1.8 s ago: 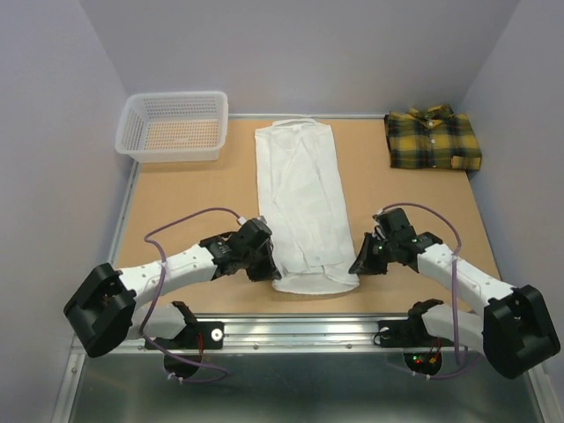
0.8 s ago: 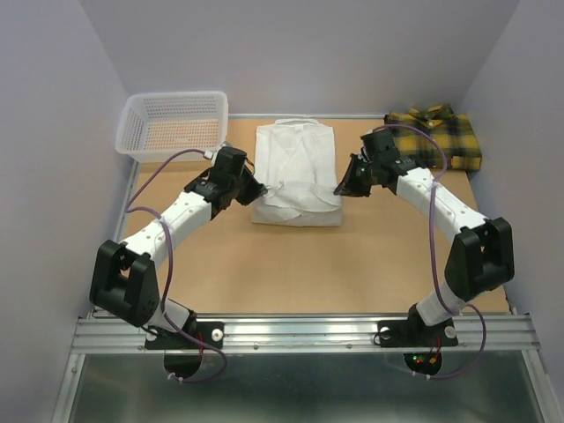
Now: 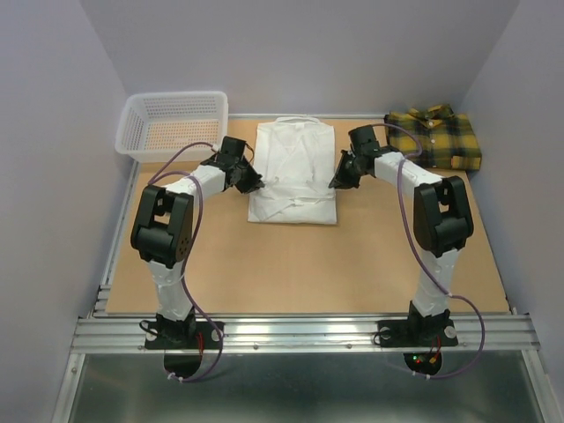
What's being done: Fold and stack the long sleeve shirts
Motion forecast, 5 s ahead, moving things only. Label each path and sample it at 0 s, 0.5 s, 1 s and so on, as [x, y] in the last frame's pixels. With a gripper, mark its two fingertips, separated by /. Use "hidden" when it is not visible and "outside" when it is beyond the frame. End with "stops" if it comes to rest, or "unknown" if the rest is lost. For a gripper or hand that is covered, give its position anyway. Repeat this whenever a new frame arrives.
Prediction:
robot's left gripper: [261, 186]/[262, 184] [243, 168]/[262, 154] [222, 199]/[243, 188] [241, 186]/[261, 175] [254, 179]/[269, 172] [258, 173]/[258, 173] [251, 171]/[253, 170] [236, 164]/[260, 153] [207, 181]/[234, 173] [198, 204]/[226, 198] [196, 202]/[224, 195]
robot's right gripper: [332, 186]/[333, 186] [340, 171]/[352, 174] [330, 193]/[341, 191] [334, 197]/[346, 194] [328, 191]/[339, 189] [329, 180]/[329, 180] [323, 172]/[326, 171] [320, 161]/[331, 159] [312, 192]/[316, 192] [309, 197]/[313, 197] [298, 166]/[304, 166]

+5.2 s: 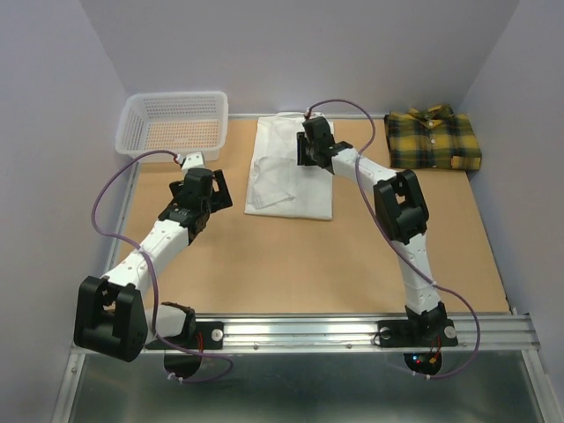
white long sleeve shirt: [291, 167] [291, 166] [292, 165] [293, 165] [294, 163] [295, 162] [295, 162] [294, 164] [293, 166] [293, 170] [304, 210]
robot's left gripper: [195, 202]/[223, 195] [187, 205]/[215, 196] [173, 214]/[199, 201] [174, 216]/[199, 202] [175, 216]/[200, 202] [176, 216]/[201, 203] [180, 214]/[205, 201] [208, 203]/[232, 193] [241, 189]/[260, 182] [255, 204]/[255, 204] [293, 251]/[307, 238]
robot's right gripper: [299, 159]/[308, 158] [265, 186]/[276, 176] [260, 211]/[272, 195] [260, 197]/[272, 181] [265, 193]/[278, 177] [271, 182]/[286, 167] [289, 146]/[307, 135] [292, 161]/[310, 154] [320, 171]/[337, 172] [320, 192]/[336, 194] [335, 186]/[353, 189]

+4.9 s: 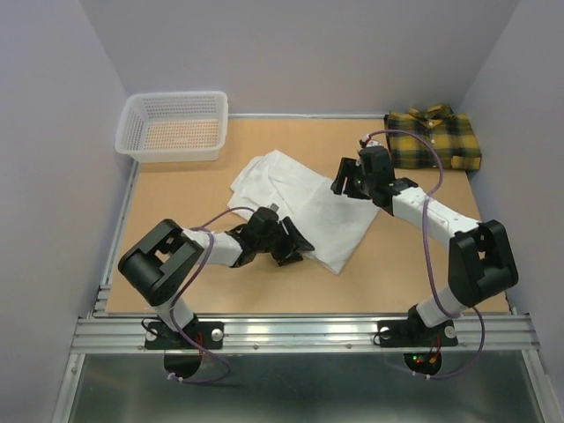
white long sleeve shirt: [305, 209] [302, 213] [299, 216] [296, 220] [278, 208] [276, 208] [277, 209] [272, 211] stops
robot's left gripper: [301, 256]/[313, 246] [267, 189]/[281, 180] [257, 215]/[270, 209] [238, 218]/[247, 209] [226, 207]/[240, 195] [292, 216]/[302, 215] [287, 237]/[289, 237] [276, 224]/[289, 221] [285, 171]/[296, 166] [281, 183]/[291, 178] [274, 170]/[300, 168]
robot's right gripper: [333, 186]/[350, 189] [326, 200]/[334, 201] [302, 245]/[302, 245] [297, 257]/[297, 257] [293, 226]/[300, 226] [322, 221]/[324, 221] [330, 244]/[330, 244] [339, 208]/[340, 209] [326, 174]/[328, 176] [336, 180]/[338, 182] [354, 160]/[368, 169]

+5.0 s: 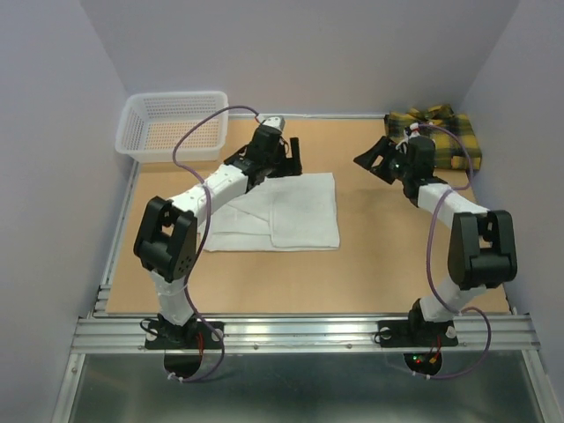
white long sleeve shirt: [271, 212] [267, 211] [266, 211] [262, 210] [256, 205] [262, 209] [262, 210] [273, 215] [294, 211] [314, 203] [318, 203]
robot's left gripper: [274, 169]/[300, 168] [315, 219]/[337, 235] [325, 237]/[340, 251] [335, 243]/[335, 243] [325, 234]/[325, 234] [329, 231]/[329, 231] [331, 232]/[331, 232] [324, 226]/[337, 233] [274, 188]/[297, 190] [232, 222]/[248, 216] [247, 222]/[253, 219]
robot's right gripper: [354, 160]/[368, 169] [381, 178]/[404, 193] [392, 194]/[417, 210] [387, 198]/[411, 213] [360, 206]/[379, 221] [328, 206]/[338, 221] [309, 206]/[314, 213] [310, 213]/[310, 213] [336, 205]/[337, 205] [356, 190]/[356, 190] [355, 190]/[356, 190]

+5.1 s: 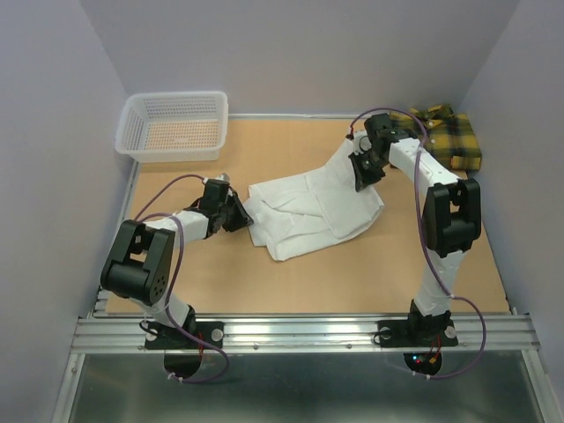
white long sleeve shirt: [318, 204] [308, 206] [298, 212] [293, 210] stops
robot's left gripper: [249, 223]/[252, 221] [253, 221]/[255, 220] [257, 222]/[259, 221] [258, 222]/[260, 221] [259, 222]/[260, 221] [259, 223]/[260, 222] [254, 226]/[259, 223] [234, 217]/[248, 208] [257, 177]/[262, 174] [264, 202]/[265, 202] [261, 196]/[271, 192]
robot's right gripper: [356, 190]/[356, 190] [345, 180]/[345, 180] [316, 187]/[317, 187] [293, 208]/[297, 205] [281, 213]/[288, 208] [280, 211]/[281, 211] [265, 215]/[281, 208] [282, 197]/[290, 196] [276, 219]/[277, 219] [285, 249]/[285, 249] [300, 215]/[302, 215]

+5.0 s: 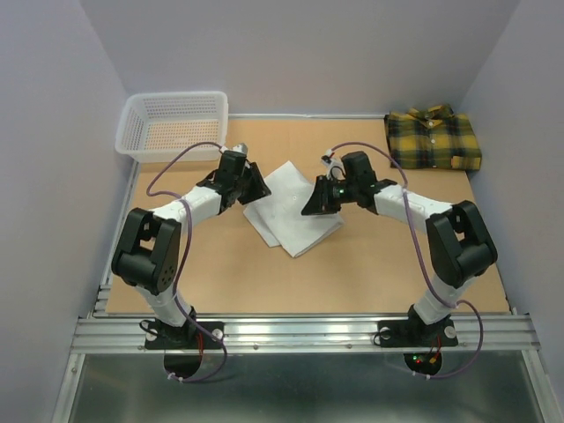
robot's left gripper: [261, 196]/[271, 192] [287, 221]/[298, 220] [291, 224]/[301, 223] stops
robot's right gripper: [300, 215]/[302, 215] [317, 203]/[330, 206] [333, 217]/[346, 232] [333, 208]/[340, 225] [327, 211]/[333, 228] [323, 206]/[327, 223] [330, 199]/[333, 216] [346, 197]/[352, 210] [304, 182]/[313, 188] [309, 199]/[316, 206] [333, 203]/[338, 210]

